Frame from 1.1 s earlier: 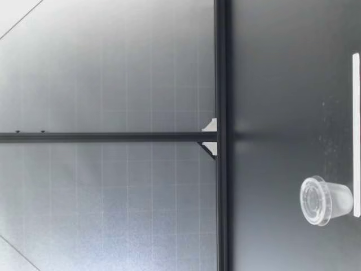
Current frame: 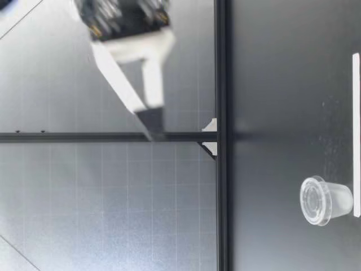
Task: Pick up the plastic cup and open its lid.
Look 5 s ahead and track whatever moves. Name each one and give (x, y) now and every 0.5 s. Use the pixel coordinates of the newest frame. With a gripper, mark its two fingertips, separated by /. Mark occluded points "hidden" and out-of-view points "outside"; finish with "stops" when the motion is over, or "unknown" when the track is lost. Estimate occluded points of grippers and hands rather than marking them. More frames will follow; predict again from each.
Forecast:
clear plastic cup with lid: (326, 201) (326, 201) (326, 201) (325, 202) (325, 203) (327, 205) (327, 205) (326, 203) (328, 208) (329, 204) (253, 177)
robot's left gripper: outside (267, 270)/outside (289, 233)/(325, 252) (304, 222)/(341, 238) (307, 214)/(345, 229) (308, 214)/(345, 229) (307, 214)/(345, 229) (307, 213)/(345, 228) (311, 210)/(349, 224) (323, 204)/(346, 213) (252, 178)/(267, 183)
robot's right gripper: (135, 124)/(135, 124) (204, 172)/(204, 172) (247, 184)/(247, 184) (281, 185)/(281, 185) (294, 172)/(294, 172) (265, 181)/(265, 181) (270, 194)/(270, 194) (280, 195)/(280, 195) (304, 184)/(304, 184) (305, 183)/(305, 183) (156, 125)/(156, 125)

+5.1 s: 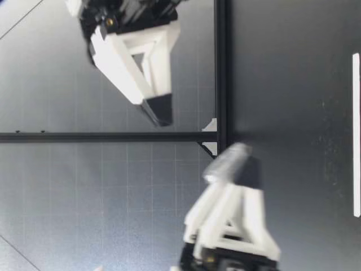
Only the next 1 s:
clear plastic cup with lid: (234, 171) (150, 160) (122, 157)
robot's left gripper: (231, 172)/(243, 177) (141, 165)/(138, 169) (120, 159)/(112, 163)
robot's right gripper: (144, 116)/(144, 116) (121, 99)/(79, 110) (131, 100)/(77, 102)

